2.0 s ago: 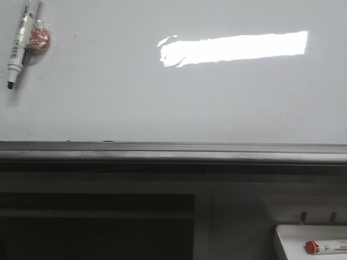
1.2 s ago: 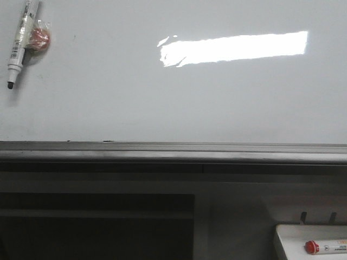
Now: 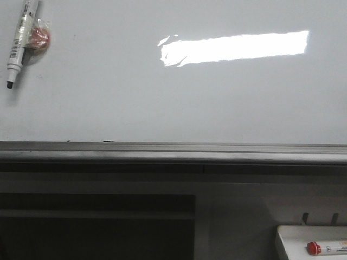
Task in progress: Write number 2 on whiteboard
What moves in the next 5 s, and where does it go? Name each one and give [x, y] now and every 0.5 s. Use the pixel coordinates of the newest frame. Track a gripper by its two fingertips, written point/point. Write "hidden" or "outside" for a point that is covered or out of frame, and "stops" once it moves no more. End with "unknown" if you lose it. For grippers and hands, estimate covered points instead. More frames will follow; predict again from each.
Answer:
black marker with taped red magnet: [24, 38] [24, 38] [24, 38] [51, 21] [78, 3] [80, 2] [78, 3] [71, 0] [103, 8] [145, 18] [165, 8]
right gripper: outside outside outside outside outside outside outside outside outside [150, 34]/[141, 0] [177, 14]/[165, 0]

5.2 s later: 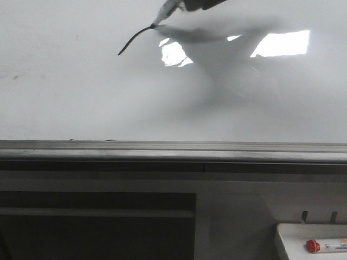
black marker with taped red magnet: [172, 4] [201, 26] [140, 70] [251, 36] hidden hidden hidden hidden hidden hidden [27, 5]
right gripper: [188, 6]/[175, 0] [207, 36]/[200, 0] [144, 84]/[131, 34] [260, 43]/[257, 6] outside outside outside outside outside outside outside

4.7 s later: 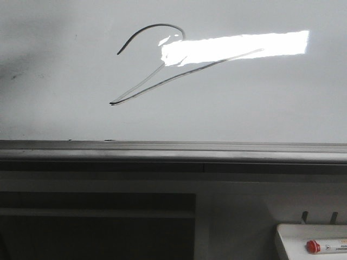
black marker with taped red magnet: hidden [31, 6] [50, 6] [51, 10] stops
left gripper: outside [49, 8]/[22, 11] [64, 9]/[41, 11] [72, 6]/[38, 8] [83, 2]/[31, 5] [75, 1]/[20, 9] outside outside outside outside outside

